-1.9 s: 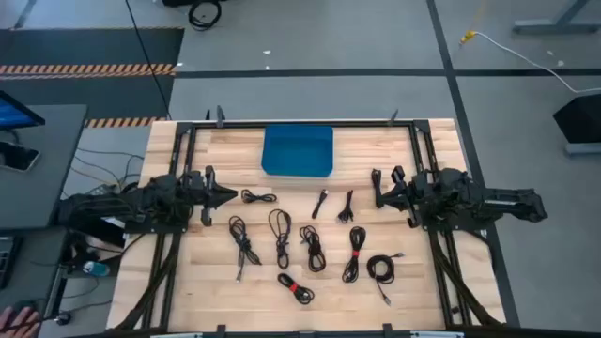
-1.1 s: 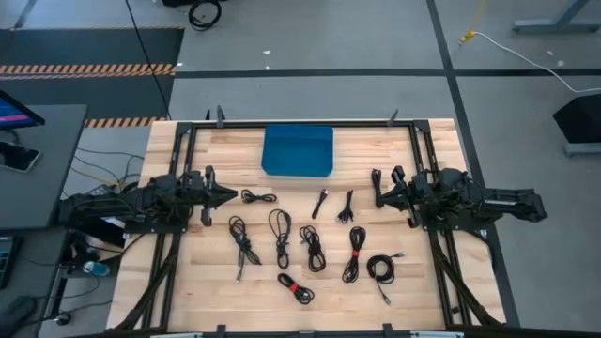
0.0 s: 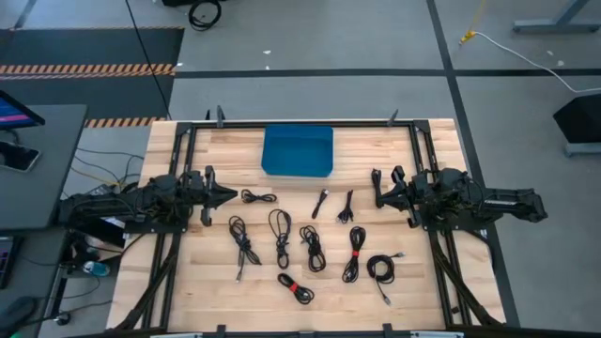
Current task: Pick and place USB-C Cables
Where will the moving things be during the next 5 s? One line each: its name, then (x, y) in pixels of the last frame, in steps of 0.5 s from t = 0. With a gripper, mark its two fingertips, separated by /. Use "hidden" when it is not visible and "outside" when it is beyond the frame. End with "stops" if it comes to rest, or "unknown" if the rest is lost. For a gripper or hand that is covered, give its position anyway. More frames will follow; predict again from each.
slim bundled black cable: (377, 188) (377, 188) (377, 188) (377, 188) (377, 188) (377, 188) (378, 188) (378, 189) (379, 189) (364, 184) (342, 174)
robot's left gripper: (238, 192)/(238, 195) (238, 192)/(238, 194) (229, 175)/(229, 176) (225, 171)/(224, 173) stops
robot's right gripper: (378, 199)/(377, 198) (378, 199)/(377, 198) (399, 169)/(398, 168) (408, 151)/(407, 149) (383, 149)/(386, 145) (366, 174)/(374, 169) (372, 188)/(383, 182) (369, 188)/(379, 182) (374, 197)/(385, 193) (375, 194)/(377, 193) (324, 156)/(326, 154)

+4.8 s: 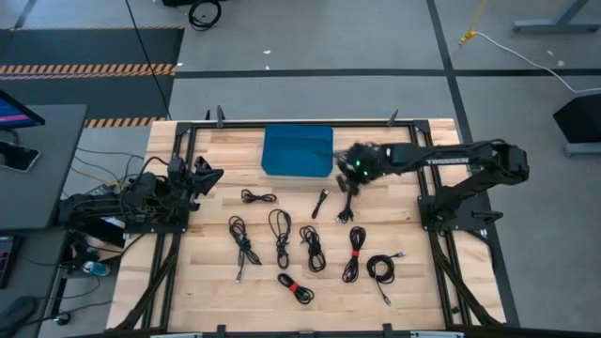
slim bundled black cable: (349, 178) (330, 169) (311, 159) (303, 157) (302, 161) stops
robot's left gripper: (225, 171)/(224, 173) (224, 166)/(223, 168) (223, 166)/(223, 168) (224, 166)/(223, 168) (224, 167)/(223, 168) (228, 168)/(228, 170) (235, 172)/(235, 176) (248, 175)/(250, 186) (252, 188)/(254, 198) (257, 193)/(257, 203) (254, 194)/(254, 204)
robot's right gripper: (343, 179)/(345, 178) (314, 142)/(315, 140) (309, 159)/(309, 157) (301, 156)/(302, 154) (303, 160)/(304, 155) (294, 154)/(295, 146) (310, 118)/(310, 108) (320, 110)/(321, 101) stops

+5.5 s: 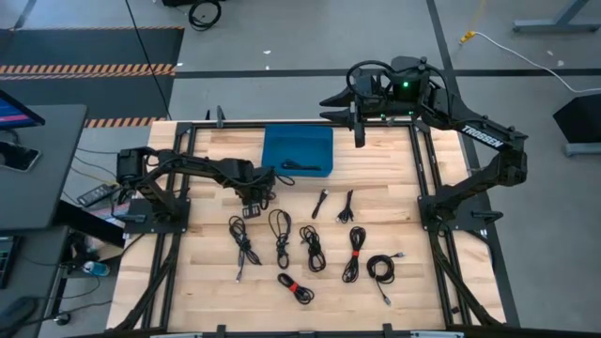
small figure-eight black cable: (259, 196) (259, 197) (259, 197) (259, 197) (260, 198) (262, 198) (265, 197) (280, 173) (295, 149) stops
robot's left gripper: (254, 198)/(254, 200) (263, 195)/(263, 195) (260, 182)/(261, 186) (249, 186)/(253, 200) (244, 191)/(248, 205) (246, 193)/(249, 206) (251, 198)/(251, 199) (266, 195)/(266, 195) (280, 155)/(280, 155) (283, 151)/(283, 151) (288, 164)/(288, 164)
robot's right gripper: (320, 114)/(321, 104) (320, 113)/(321, 103) (320, 114)/(321, 104) (320, 114)/(321, 104) (320, 113)/(320, 103) (320, 111)/(320, 101) (320, 110)/(320, 100) (320, 111)/(320, 101) (320, 110)/(320, 100) (332, 104)/(331, 93) (337, 106)/(336, 95)

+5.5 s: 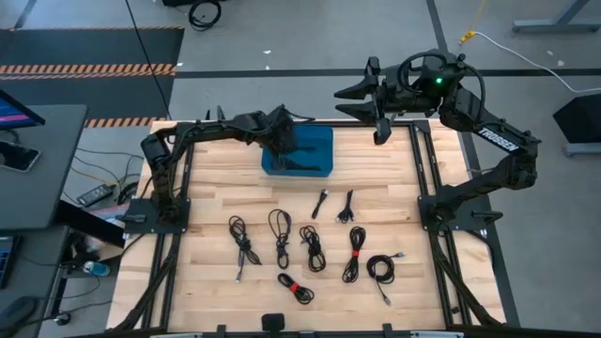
robot's left gripper: (287, 151)/(287, 151) (287, 152)/(287, 153) (285, 150)/(286, 154) (273, 168)/(273, 168) (249, 191)/(254, 196) (235, 217)/(248, 222) (228, 245)/(241, 246) (234, 250)/(247, 250) (236, 253)/(249, 256) (244, 247)/(255, 244) (242, 249)/(253, 246)
robot's right gripper: (337, 106)/(336, 95) (337, 106)/(336, 95) (337, 106)/(336, 95) (337, 108)/(335, 97) (336, 115)/(334, 103) (336, 119)/(334, 108) (336, 119)/(334, 108) (336, 119)/(334, 108) (338, 129)/(336, 118) (342, 132)/(339, 121) (343, 127)/(340, 115)

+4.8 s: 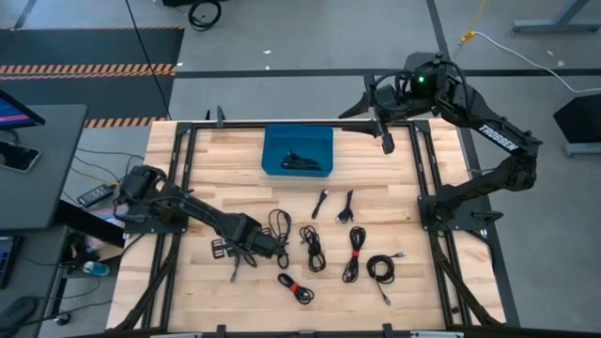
loosely bundled black cable with silver plug: (241, 245) (248, 243) (255, 238) (259, 237) (259, 237) (259, 237) (260, 237) (258, 235) (266, 210) (275, 172) (281, 132)
robot's left gripper: (239, 249)/(250, 246) (245, 248)/(256, 246) (251, 239)/(262, 236) (253, 235)/(264, 232) (249, 234)/(259, 231) (247, 232)/(260, 229) (252, 237)/(266, 234) (253, 237)/(261, 235) (261, 222)/(266, 222) (274, 158)/(279, 162) (287, 134)/(287, 139)

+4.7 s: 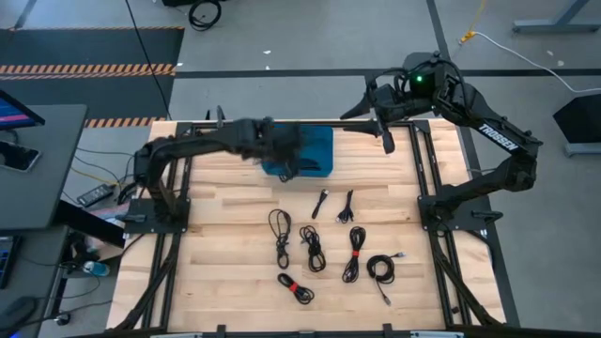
loosely bundled black cable with silver plug: (278, 153) (282, 131) (288, 136) (300, 152) stops
robot's left gripper: (285, 147)/(288, 152) (285, 128)/(285, 132) (296, 145)/(295, 149) (300, 155)/(298, 158) (301, 155)/(300, 159) (301, 145)/(299, 155) (307, 131)/(308, 144) (289, 132)/(292, 147) (277, 152)/(285, 164) (283, 149)/(292, 164) (282, 141)/(290, 156)
robot's right gripper: (344, 129)/(341, 119) (341, 117)/(338, 106) (341, 107)/(339, 97) (341, 106)/(339, 96) (341, 106)/(339, 96) (342, 108)/(339, 98) (344, 113)/(340, 103) (360, 117)/(357, 107) (386, 147)/(387, 140) (395, 167)/(398, 161) (378, 210)/(382, 205)

